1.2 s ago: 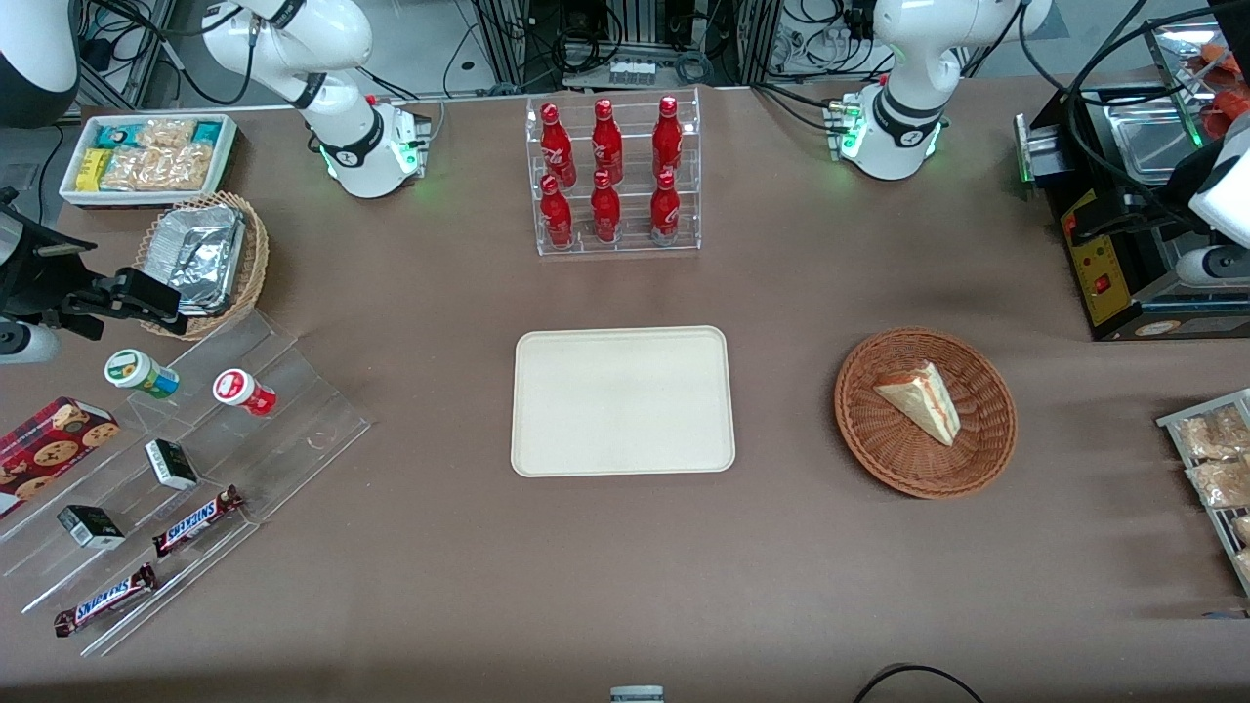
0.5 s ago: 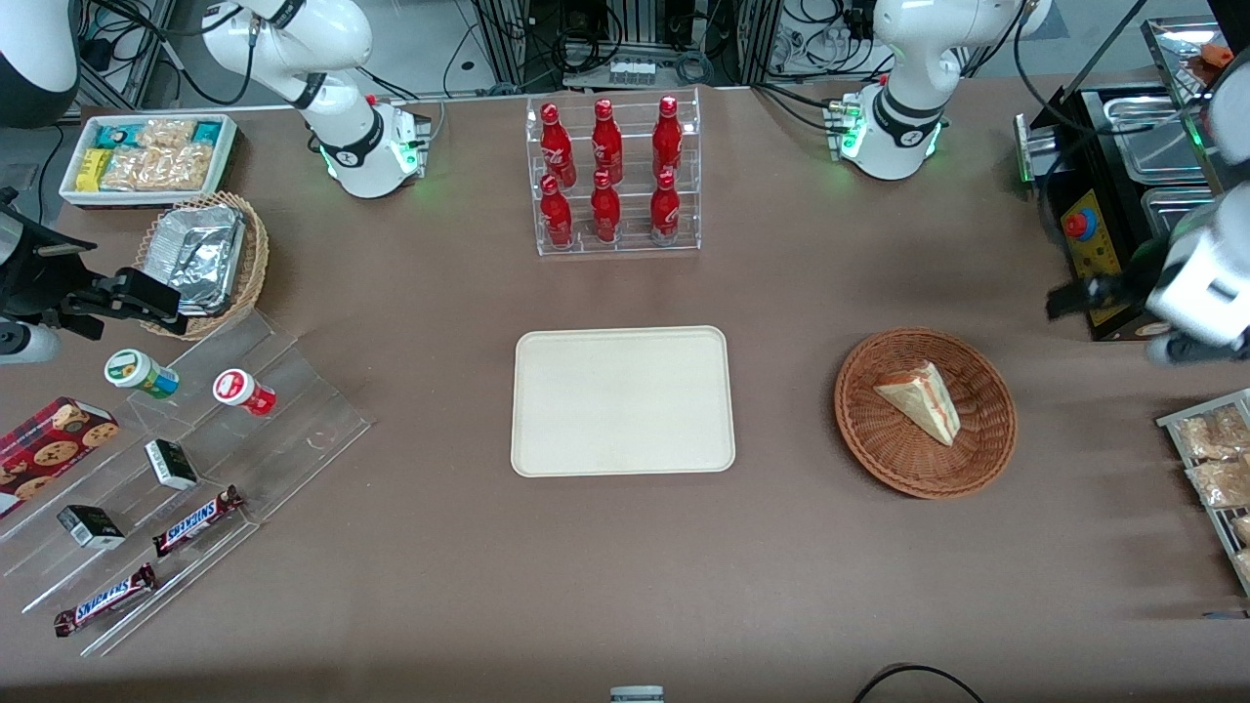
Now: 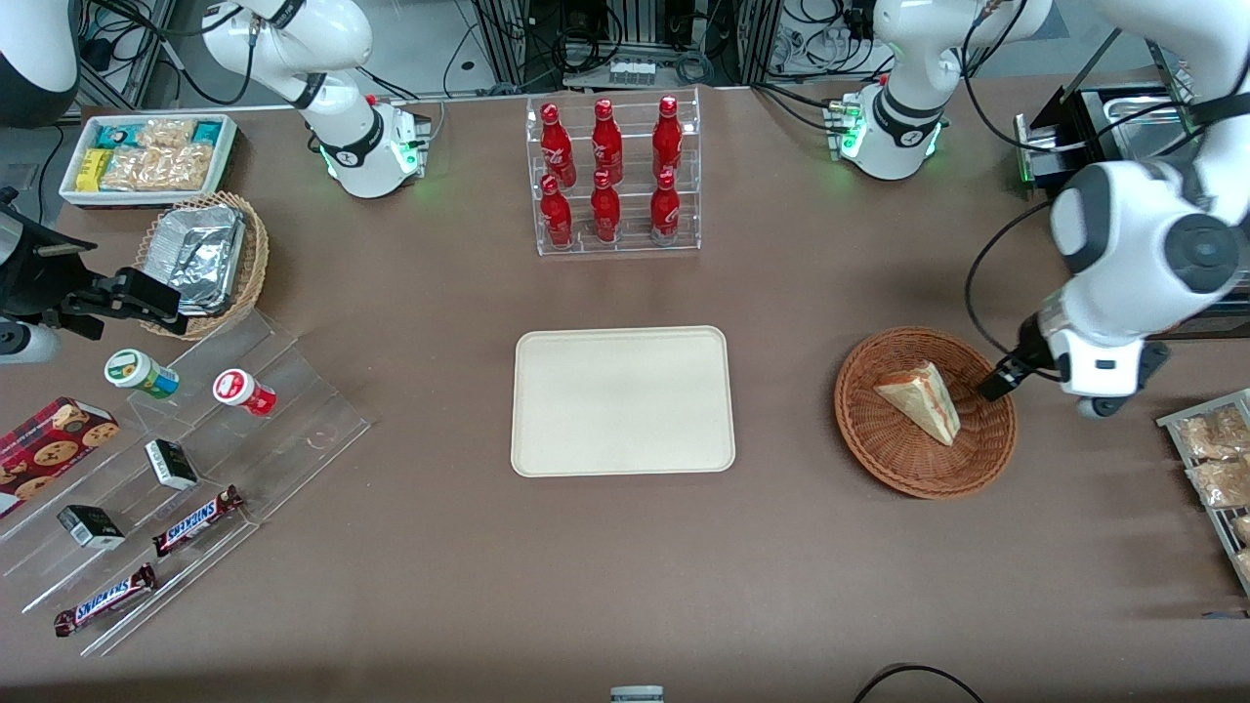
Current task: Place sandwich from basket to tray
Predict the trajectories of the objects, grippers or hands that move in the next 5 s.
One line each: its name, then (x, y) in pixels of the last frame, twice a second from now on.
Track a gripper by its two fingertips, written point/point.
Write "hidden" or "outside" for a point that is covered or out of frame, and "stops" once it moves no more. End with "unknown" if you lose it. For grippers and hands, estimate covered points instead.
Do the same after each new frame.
triangular sandwich: (922, 400) (922, 400) (926, 394) (930, 388) (928, 371) (801, 356) (668, 378) (622, 396) stops
gripper: (982, 390)/(1022, 351) (927, 394)/(952, 351) (912, 401)/(936, 360) (915, 399)/(927, 378) (929, 357)/(934, 350) (807, 323)/(815, 317) (647, 347)/(656, 344) (609, 371)/(617, 369) (606, 380)/(624, 376) (596, 383)/(651, 369) (733, 342)/(797, 315)

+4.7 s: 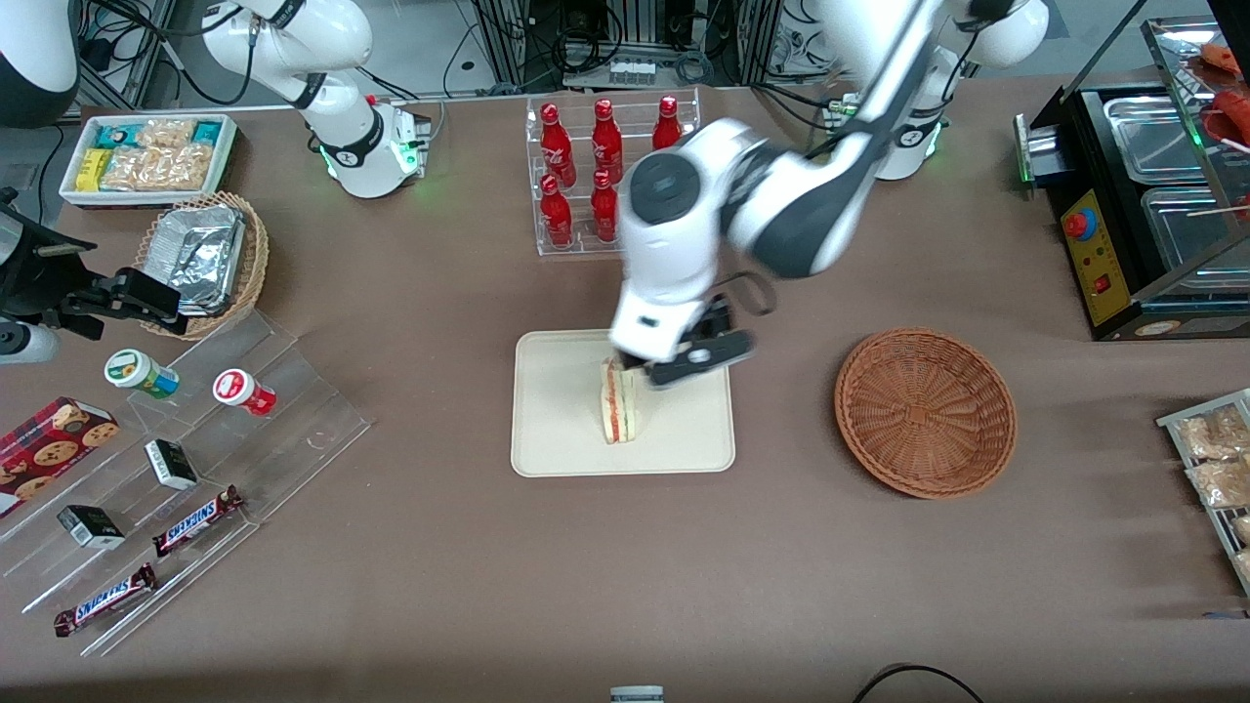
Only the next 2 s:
gripper: (648, 370)/(707, 346) (819, 316)/(887, 289) (944, 291)/(1018, 273) (1026, 277)/(1102, 261) (1021, 279)/(1099, 268)

